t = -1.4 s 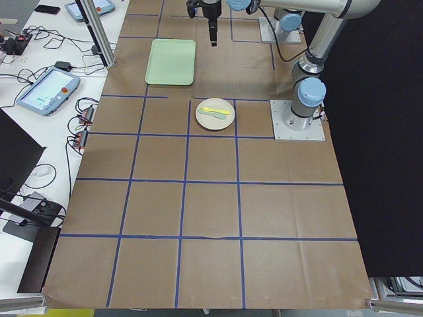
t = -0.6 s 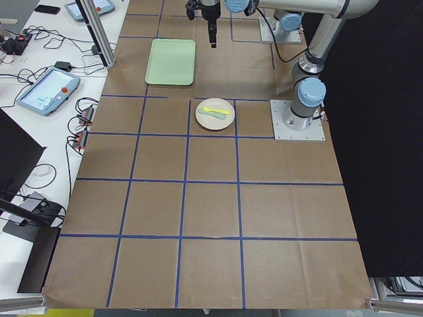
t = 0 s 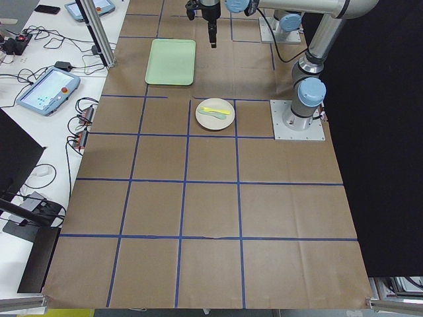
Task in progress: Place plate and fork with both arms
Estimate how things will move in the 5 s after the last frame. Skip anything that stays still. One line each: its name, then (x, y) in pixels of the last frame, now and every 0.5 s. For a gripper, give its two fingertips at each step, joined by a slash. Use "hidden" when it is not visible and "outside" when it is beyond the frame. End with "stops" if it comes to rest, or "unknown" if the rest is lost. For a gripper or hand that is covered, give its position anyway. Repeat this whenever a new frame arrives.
round white plate: (215, 114) (215, 114) (215, 114) (215, 114) (215, 114) (215, 114) (215, 114) (215, 113) (215, 112) (215, 111) (207, 94)
yellow plastic fork: (215, 110) (215, 110) (215, 110) (215, 110) (215, 110) (215, 110) (215, 110) (215, 110) (215, 110) (215, 109) (208, 91)
robot's left gripper: (214, 48)/(214, 35) (215, 50)/(216, 37) (218, 70)/(219, 56) (216, 102)/(217, 87) (219, 122)/(220, 106) (217, 130)/(218, 114) (217, 133)/(217, 118) (217, 133)/(218, 122) (218, 129)/(218, 127) (215, 125)/(215, 125) (210, 108)/(210, 108)

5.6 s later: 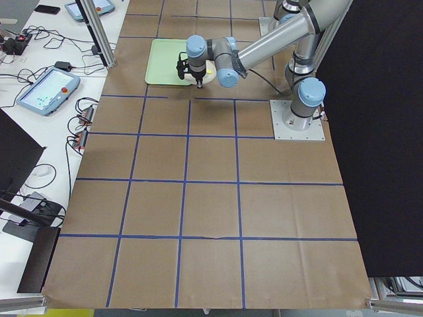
round white plate: (199, 73) (189, 68) (179, 63) (169, 58) stops
yellow plastic fork: (199, 70) hidden hidden hidden hidden hidden hidden (171, 58) stops
robot's left gripper: (195, 80)/(195, 79) (179, 70)/(180, 70) (171, 70)/(171, 69) (169, 71)/(169, 70) (171, 72)/(171, 71) (171, 75)/(171, 67) (175, 66)/(175, 53) (199, 46)/(199, 33) (218, 37)/(218, 24) (223, 41)/(224, 28) (223, 43)/(224, 30)
robot's right gripper: outside outside outside outside outside outside outside outside outside outside (181, 11)/(182, 2)

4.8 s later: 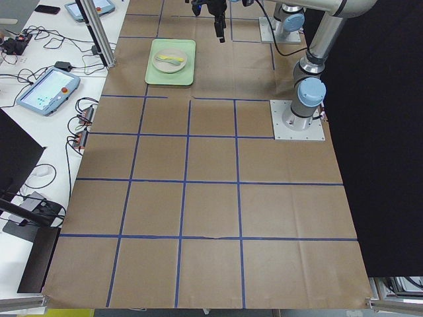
robot's left gripper: (223, 43)/(224, 29) (223, 43)/(224, 30) (223, 44)/(224, 31) (223, 44)/(224, 31) (224, 45)/(225, 32) (229, 50)/(230, 38) (240, 52)/(240, 39) (242, 52)/(242, 39) (243, 51)/(243, 38) (242, 51)/(242, 38) (231, 53)/(231, 40)
robot's right gripper: (188, 2)/outside (175, 24)/(177, 13) (172, 39)/(174, 30) (174, 48)/(175, 42) (173, 55)/(174, 49) (171, 59)/(172, 54) (170, 60)/(171, 54) (170, 60)/(172, 55) (171, 62)/(172, 57) (170, 60)/(170, 58) (169, 58)/(170, 57)

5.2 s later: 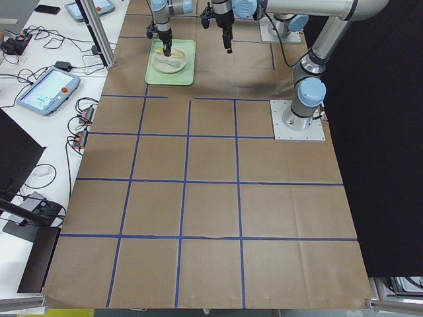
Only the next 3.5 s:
yellow plastic fork: (169, 53) (170, 43) (170, 34) (172, 40) (174, 45) stops
robot's left gripper: (230, 54)/(230, 41) (231, 58)/(231, 45) (232, 60)/(232, 47) stops
robot's right gripper: (169, 56)/(170, 55) (171, 47)/(172, 46) (169, 37)/(170, 36) (172, 43)/(172, 42) (171, 46)/(172, 42) (168, 40)/(170, 31) (176, 21)/(176, 12) (192, 1)/outside

